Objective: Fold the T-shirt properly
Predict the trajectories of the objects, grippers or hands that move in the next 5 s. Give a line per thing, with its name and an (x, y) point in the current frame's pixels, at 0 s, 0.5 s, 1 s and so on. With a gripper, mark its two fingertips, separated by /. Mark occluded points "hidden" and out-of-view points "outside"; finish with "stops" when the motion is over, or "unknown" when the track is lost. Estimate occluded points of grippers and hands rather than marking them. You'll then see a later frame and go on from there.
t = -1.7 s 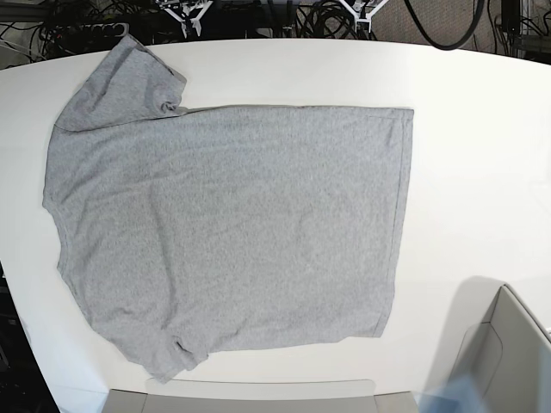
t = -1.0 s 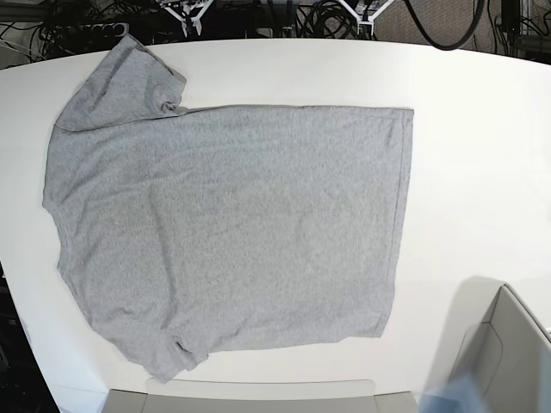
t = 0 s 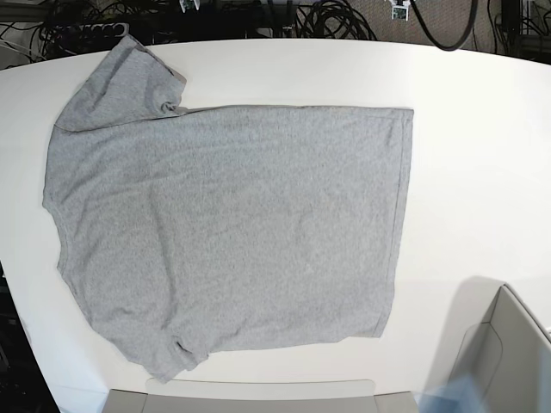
robot's left gripper: outside outside (452, 6)/(452, 6) (454, 56)/(454, 56) (435, 87)/(428, 85) (413, 94)/(401, 88) (411, 94)/(400, 88) (406, 92)/(395, 86) (441, 124)/(427, 124) (435, 106)/(426, 111) (402, 113)/(393, 118)
robot's right gripper: outside outside outside (135, 36)/(130, 37) (136, 68)/(124, 68) (72, 79)/(60, 76) (89, 72)/(79, 69) (115, 80)/(106, 76) (115, 72)/(105, 69) stops

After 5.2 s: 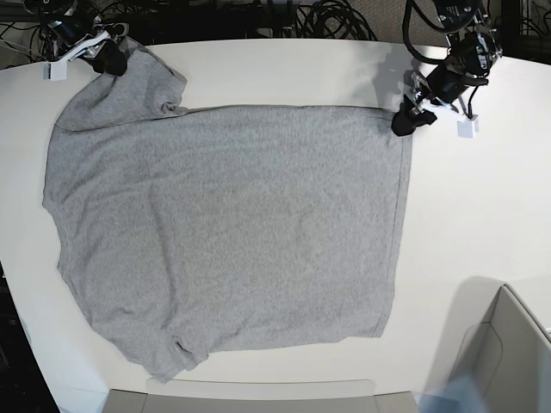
grey T-shirt: (220, 221) (220, 221) (231, 207) (248, 184) (252, 192) (252, 199) stops
robot's left gripper: (401, 113)/(393, 118) (372, 121)/(371, 122) (374, 102)/(374, 102) (431, 85)/(430, 86) (439, 106)/(439, 107) (434, 154)/(434, 154) (435, 151)/(435, 152) (434, 147)/(434, 148) stops
robot's right gripper: (115, 71)/(105, 69) (117, 72)/(113, 71) (97, 68)/(97, 68) (76, 64)/(75, 64) (51, 107)/(50, 107) (78, 156)/(77, 156) (128, 96)/(117, 98) (177, 106)/(166, 112) (183, 119)/(171, 125) (181, 110)/(170, 116) (180, 111)/(180, 111)

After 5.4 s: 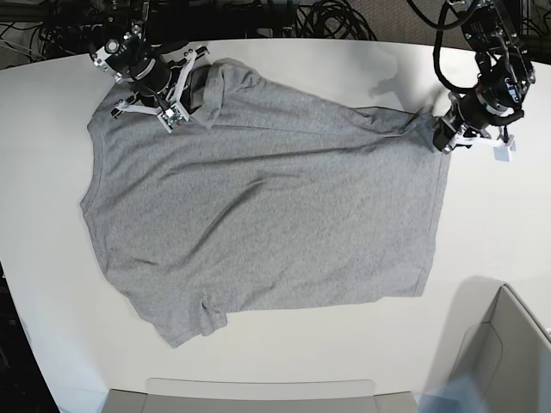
grey T-shirt: (252, 200) (254, 197) (257, 197) (259, 203) (259, 209) (254, 215) (251, 217) (251, 220) (252, 223) stops
robot's left gripper: (434, 144)/(433, 145) (434, 136)/(433, 136) (440, 123)/(439, 123) (453, 122)/(452, 122) (452, 123)/(451, 123) (430, 141)/(429, 141) (418, 170)/(417, 170) (426, 197)/(426, 197) (418, 201)/(418, 201) (416, 212)/(416, 213) (424, 217)/(420, 220)
robot's right gripper: (176, 112)/(176, 112) (165, 100)/(165, 101) (125, 115)/(125, 115) (118, 124)/(118, 124) (92, 137)/(92, 137) (83, 164)/(83, 164) (90, 192)/(90, 192) (96, 207)/(95, 207) (108, 216)/(108, 216) (115, 220)/(114, 220) (114, 223)/(103, 223)

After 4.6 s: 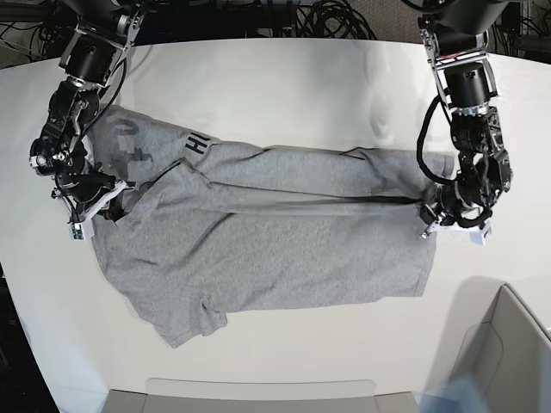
robot's left gripper: (420, 219)/(419, 219) (424, 216)/(419, 220) (430, 232)/(426, 236) (455, 213)/(451, 217) (446, 176)/(441, 179) (443, 168)/(438, 172) (439, 172)/(434, 175) (438, 169)/(429, 177) (435, 163)/(427, 171) (437, 164)/(430, 173) (425, 164)/(424, 165)
robot's right gripper: (112, 217)/(111, 217) (114, 224)/(101, 224) (95, 246)/(81, 246) (68, 217)/(54, 216) (62, 140)/(49, 137) (90, 127)/(77, 123) (96, 125)/(83, 121) (104, 137)/(93, 132) (104, 136)/(93, 132) (105, 136)/(94, 132) (118, 139)/(116, 139)

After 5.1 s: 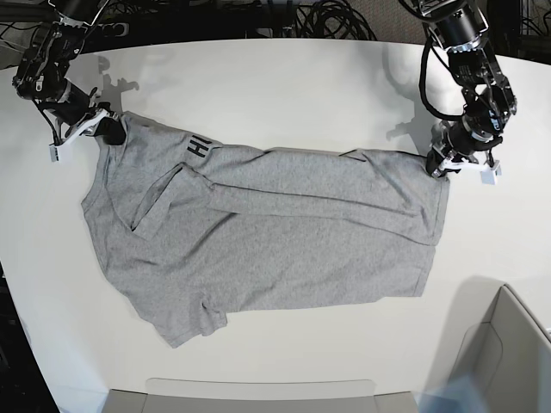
grey T-shirt: (254, 226) (248, 214) (245, 194) (243, 174) (242, 160) (241, 155) stops
robot's left gripper: (426, 164)/(425, 165) (437, 156)/(436, 157) (437, 125)/(435, 126) (435, 90)/(434, 91) (435, 69)/(433, 69) (441, 65)/(432, 67) (481, 70)/(473, 74) (460, 157)/(450, 160) (445, 177)/(436, 180) (438, 194)/(429, 197) (444, 201)/(430, 207)
robot's right gripper: (115, 139)/(114, 138) (84, 135)/(83, 135) (78, 117)/(76, 117) (74, 97)/(72, 97) (65, 90)/(63, 90) (66, 92)/(52, 93) (40, 101)/(26, 101) (44, 207)/(27, 210) (126, 270)/(111, 274) (129, 249)/(115, 249) (106, 212)/(104, 212)

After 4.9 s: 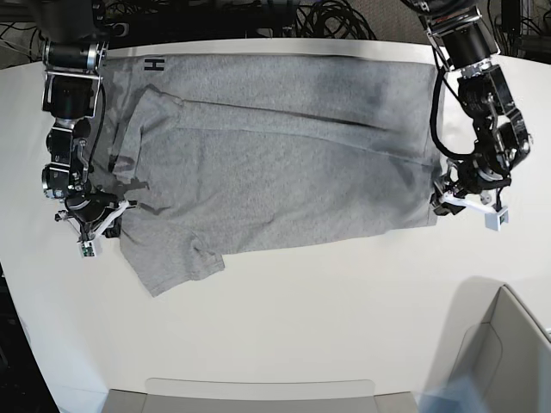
grey T-shirt: (240, 154) (243, 148) (243, 147) (243, 147) (243, 147) (243, 147) (241, 149) (239, 149) (240, 142) (240, 134) (239, 126)
robot's left gripper: (443, 199)/(429, 205) (431, 197)/(413, 201) (417, 212)/(399, 215) (405, 207)/(402, 208) (406, 205)/(402, 206) (404, 205)/(402, 206) (389, 212)/(387, 211) (417, 216)/(415, 216) (420, 197)/(419, 197) (431, 171)/(429, 170) (432, 160)/(430, 159)
robot's right gripper: (111, 223)/(110, 223) (98, 196)/(95, 197) (108, 203)/(95, 204) (104, 242)/(91, 241) (109, 243)/(97, 240) (147, 246)/(137, 246) (137, 260)/(136, 260) (127, 282)/(126, 282) (94, 257)/(94, 257) (65, 208)/(64, 208) (46, 157)/(45, 157)

